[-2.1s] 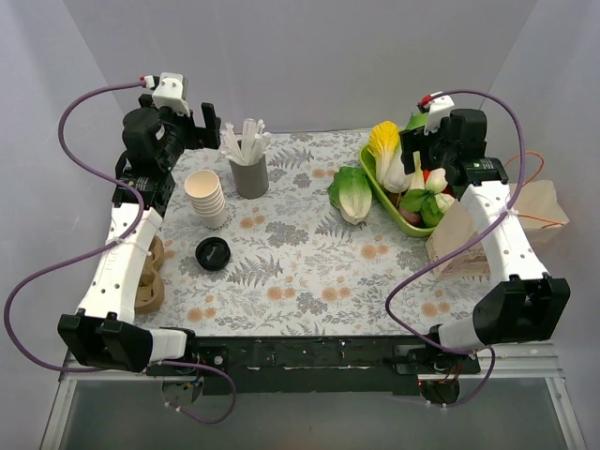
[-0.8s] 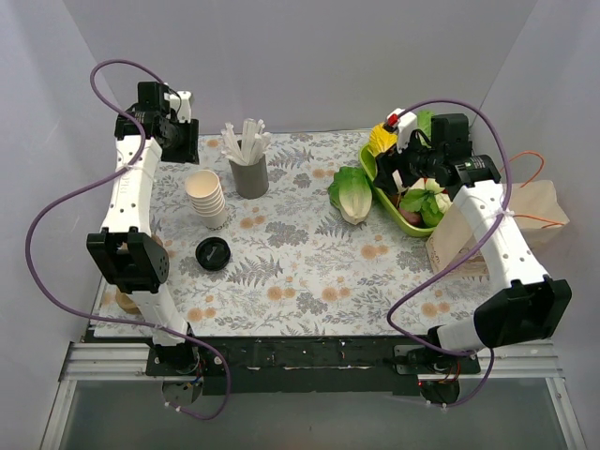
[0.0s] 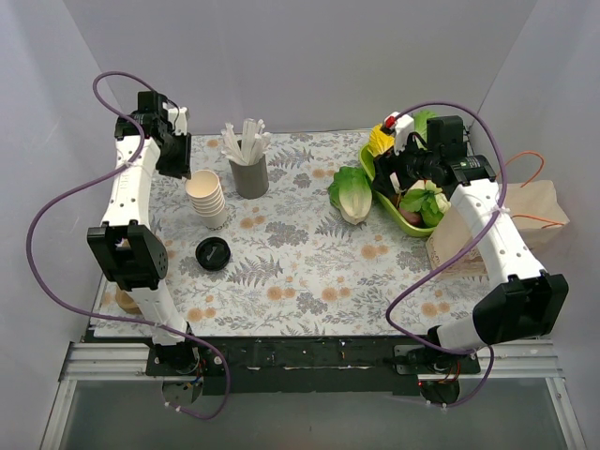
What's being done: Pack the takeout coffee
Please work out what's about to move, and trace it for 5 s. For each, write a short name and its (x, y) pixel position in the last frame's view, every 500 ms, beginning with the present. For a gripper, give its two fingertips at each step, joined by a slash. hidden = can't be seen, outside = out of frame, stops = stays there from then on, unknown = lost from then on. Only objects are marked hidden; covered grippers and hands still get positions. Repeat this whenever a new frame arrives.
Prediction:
white paper cup: (203, 189) (204, 189) (207, 187) (206, 183) (204, 174) (201, 163) (224, 169) (262, 201) (290, 238) (294, 245) (294, 247)
stack of paper cups: (208, 202) (208, 202) (211, 202) (208, 198) (205, 191) (207, 188) (208, 186) (208, 184) stops
robot's left gripper: (181, 177)/(189, 177) (186, 178)/(189, 178) (189, 181)/(191, 181) (189, 181)/(191, 181) (190, 165)/(192, 165) (187, 165)/(189, 165) (183, 133)/(185, 134) (273, 204)/(274, 205) (286, 227)/(287, 228) (287, 231)/(288, 232) (285, 211)/(293, 219)
robot's right gripper: (372, 185)/(392, 168) (373, 190)/(394, 173) (374, 191)/(394, 174) (374, 192)/(394, 175) (372, 192)/(392, 176) (370, 192)/(389, 175) (364, 187)/(382, 170) (366, 193)/(387, 175) (370, 207)/(391, 188) (368, 207)/(388, 189) (367, 209)/(387, 190)

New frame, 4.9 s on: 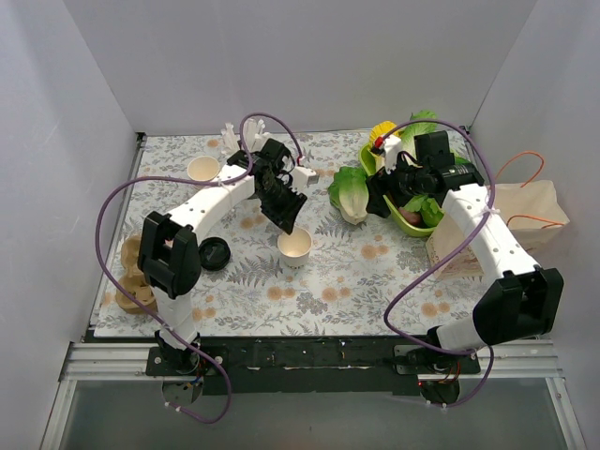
black cup lid: (213, 252) (213, 252) (213, 252) (213, 252) (213, 252) (213, 252) (213, 252) (213, 252) (213, 251) (206, 237) (239, 212)
robot's left gripper: (285, 227)/(291, 232) (226, 221)/(236, 225) (222, 248)/(230, 251) (224, 251)/(230, 253) (224, 252)/(230, 254) (226, 253)/(229, 254) (225, 253)/(228, 254) (224, 252)/(227, 254) (226, 255)/(227, 255) (217, 242)/(218, 242) (247, 211)/(248, 211)
robot's right gripper: (367, 209)/(387, 190) (367, 209)/(386, 190) (364, 209)/(383, 191) (365, 208)/(384, 190) (365, 208)/(384, 190) (365, 208)/(384, 190) (365, 209)/(384, 191) (365, 209)/(384, 191) (365, 209)/(384, 191) (363, 210)/(382, 193) (354, 203)/(368, 183)

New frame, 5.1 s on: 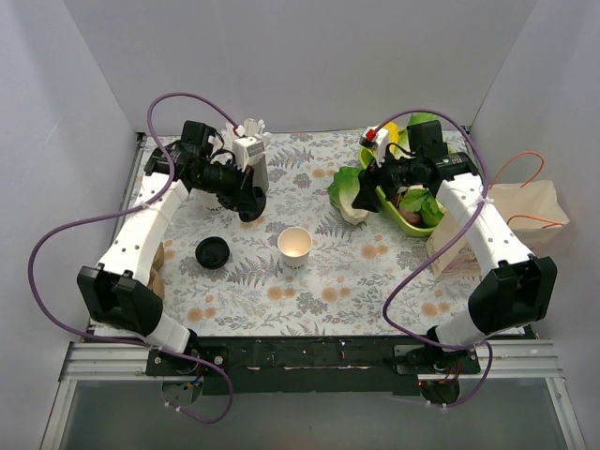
black cup lid: (251, 204) (286, 203) (298, 226) (299, 238) (298, 243) stops
robot's left gripper: (260, 210)/(261, 211) (287, 210)/(288, 211) (297, 229)/(297, 230) (297, 238)/(297, 238) (295, 239)/(295, 239) (295, 241)/(294, 240) (292, 242)/(292, 242) (291, 239)/(291, 238) (290, 238)/(291, 236) (288, 232)/(292, 230) (286, 232)/(290, 231)
robot's right gripper: (352, 204)/(365, 184) (339, 196)/(351, 178) (335, 211)/(343, 195) (331, 226)/(337, 210) (319, 241)/(322, 222) (310, 246)/(310, 228) (304, 242)/(308, 225) (302, 242)/(306, 226) (301, 242)/(305, 225) (298, 244)/(302, 228) (297, 244)/(302, 228)

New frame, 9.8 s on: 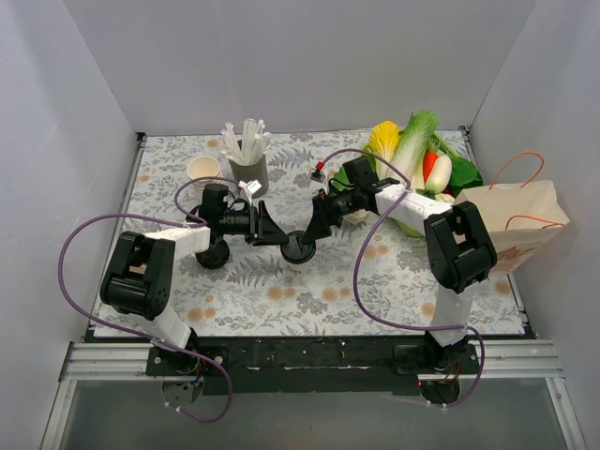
robot's right gripper: (303, 238)/(308, 230) (304, 237)/(309, 229) (306, 241)/(309, 235) (306, 236)/(311, 230) (304, 231)/(309, 227) (304, 231)/(308, 227) (305, 235)/(308, 232) (305, 233)/(308, 230) (307, 221)/(310, 209) (312, 236)/(305, 210) (313, 253)/(299, 227)

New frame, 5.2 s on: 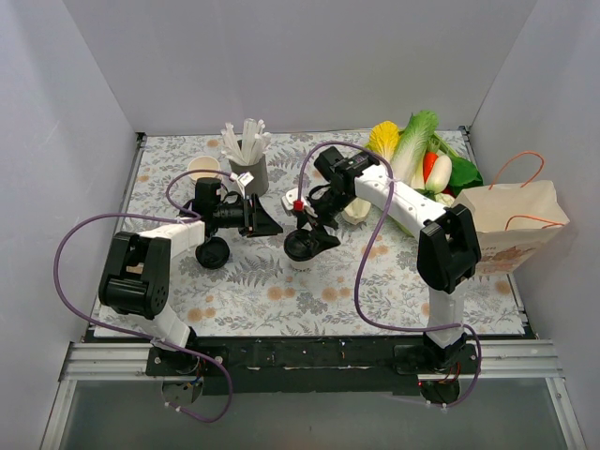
robot's left gripper: (277, 232)/(282, 229) (277, 235)/(283, 232) (279, 239)/(284, 236) (280, 240)/(285, 237) (282, 243)/(286, 240) (281, 239)/(286, 236) (281, 239)/(286, 237) (284, 244)/(287, 240) (282, 254)/(287, 251) stops
robot's right gripper: (312, 254)/(298, 229) (308, 251)/(296, 228) (306, 252)/(295, 228) (305, 256)/(293, 232) (306, 260)/(294, 235) (305, 255)/(294, 233) (304, 257)/(293, 234) (301, 259)/(290, 236) (300, 259)/(290, 237) (300, 254)/(292, 233) (305, 251)/(305, 238)

